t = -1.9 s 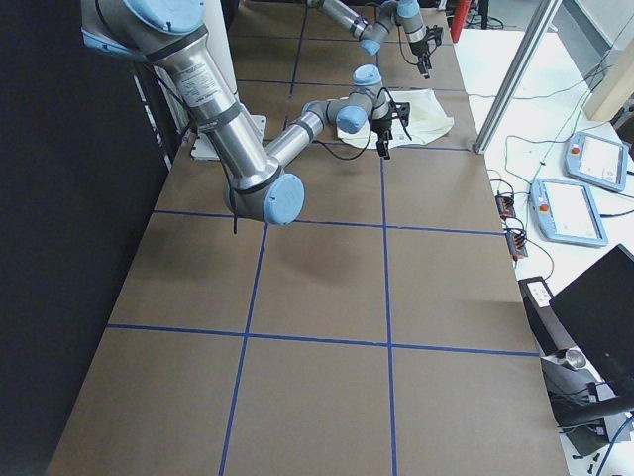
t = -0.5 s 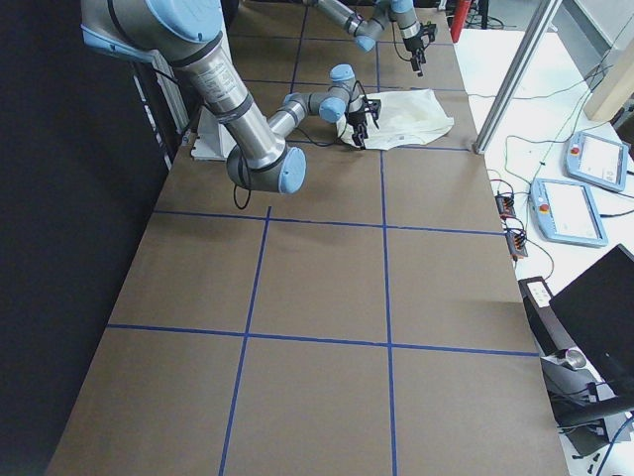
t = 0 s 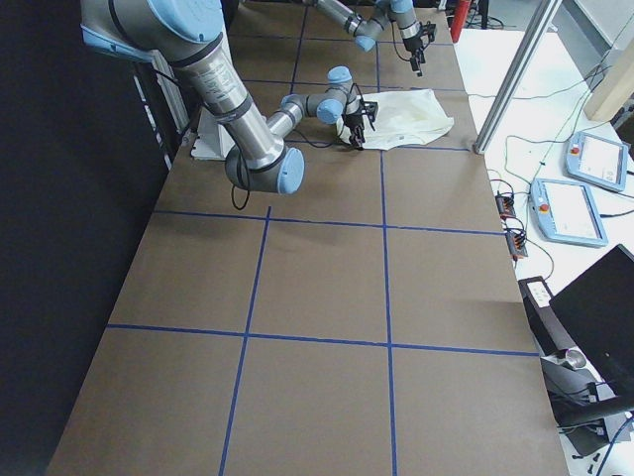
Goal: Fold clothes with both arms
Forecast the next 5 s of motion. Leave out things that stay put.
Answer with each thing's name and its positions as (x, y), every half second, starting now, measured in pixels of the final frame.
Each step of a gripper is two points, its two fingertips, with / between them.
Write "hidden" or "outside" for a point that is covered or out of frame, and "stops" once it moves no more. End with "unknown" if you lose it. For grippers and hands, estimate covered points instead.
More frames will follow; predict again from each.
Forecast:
cream cloth garment: (396, 119) (395, 119) (395, 120) (383, 128) (369, 138) (363, 139) stops
robot's right gripper: (362, 143)/(361, 150) (365, 143)/(364, 148) (366, 144)/(366, 144) (351, 151)/(351, 151) (321, 155)/(321, 155) (318, 145)/(319, 155) (304, 134)/(309, 150) (300, 139)/(304, 149) (299, 139)/(302, 147) stops

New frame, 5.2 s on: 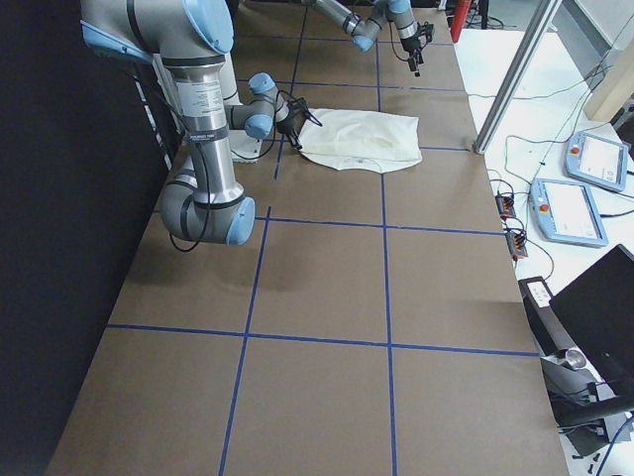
robot's left gripper: (422, 66)/(418, 78) (422, 66)/(418, 78) (422, 66)/(418, 78) (422, 67)/(418, 78) (420, 68)/(417, 79) (420, 68)/(416, 79) (420, 67)/(416, 79) (419, 68)/(416, 79) (418, 68)/(415, 79) (392, 77)/(390, 84) (339, 90)/(341, 93)
robot's right gripper: (300, 148)/(301, 148) (293, 160)/(293, 160) (303, 143)/(305, 155) (343, 125)/(344, 143) (364, 141)/(363, 151) (366, 148)/(365, 154) (366, 153)/(366, 153) (369, 161)/(369, 161) (367, 158)/(367, 163) (354, 140)/(354, 159) (336, 139)/(331, 161)

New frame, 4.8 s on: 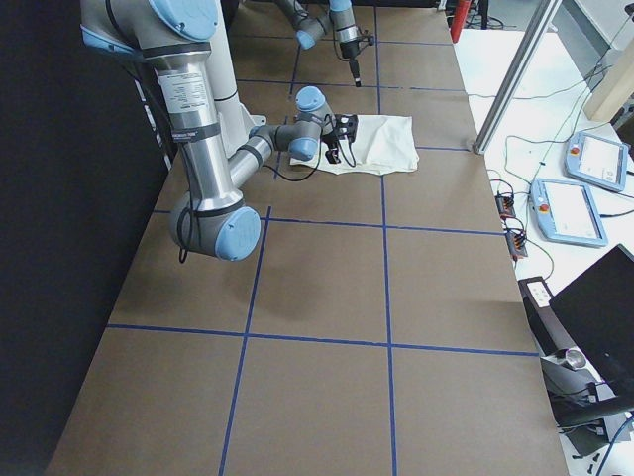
robot's left gripper: (358, 85)/(359, 89) (318, 102)/(322, 104) (306, 112)/(310, 113) (301, 116)/(305, 117) stops
robot's right gripper: (343, 140)/(339, 161) (333, 138)/(326, 160) (333, 137)/(327, 159) (334, 137)/(327, 159) (334, 137)/(327, 159) (331, 137)/(325, 159) (322, 134)/(313, 152) (316, 147)/(306, 163) (314, 154)/(305, 168) stops

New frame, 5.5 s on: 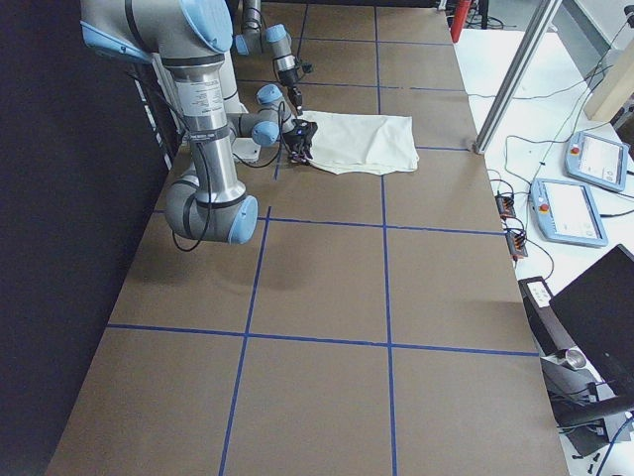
cream cloth garment: (356, 143) (347, 138) (339, 134) (338, 133) (343, 137) (349, 140) (356, 143) stops
robot's left gripper: (301, 116)/(301, 116) (300, 112)/(300, 112) (291, 85)/(291, 85) (290, 78)/(290, 78) (326, 85)/(326, 86) (355, 96)/(356, 97) (365, 106)/(365, 106) (368, 101)/(369, 106) (372, 89)/(372, 98) stops
robot's right gripper: (311, 159)/(308, 164) (311, 153)/(311, 154) (302, 133)/(302, 134) (309, 133)/(309, 134) (341, 138)/(341, 138) (364, 149)/(363, 150) (371, 162)/(370, 162) (378, 147)/(373, 159) (370, 131)/(367, 148) (354, 138)/(356, 153) (351, 145)/(354, 158)

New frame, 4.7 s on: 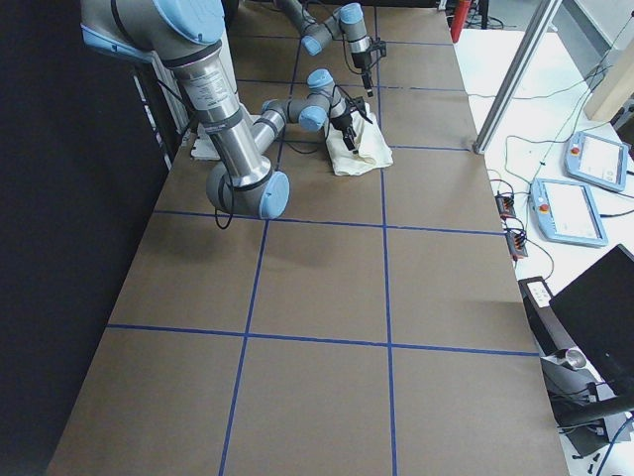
robot's left gripper: (371, 89)/(371, 98) (371, 89)/(371, 98) (371, 89)/(371, 98) (371, 89)/(371, 98) (364, 95)/(362, 101) (337, 111)/(334, 114) (331, 116)/(327, 118) (332, 117)/(329, 120) (337, 116)/(335, 119) (336, 120)/(336, 123) (332, 119)/(330, 121)
robot's right gripper: (352, 141)/(354, 155) (354, 146)/(357, 160) (372, 147)/(374, 160) (399, 148)/(400, 161) (410, 137)/(412, 153) stops

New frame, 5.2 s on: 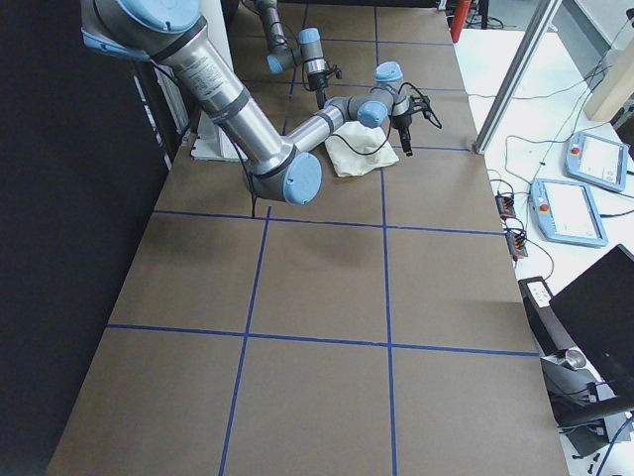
robot's left gripper: (327, 120)/(325, 120) (316, 112)/(313, 110) (324, 110)/(325, 107) (331, 122)/(334, 121) (332, 115)/(335, 114) (357, 77)/(356, 81) (388, 19)/(380, 29) outside outside outside outside
robot's right gripper: (408, 139)/(410, 155) (408, 139)/(410, 155) (407, 139)/(409, 155) (408, 138)/(410, 155) (409, 138)/(411, 155) (415, 151)/(421, 169) (418, 214)/(430, 237) (382, 291)/(386, 323) (342, 331)/(341, 366) (333, 332)/(330, 370) (337, 325)/(333, 363)

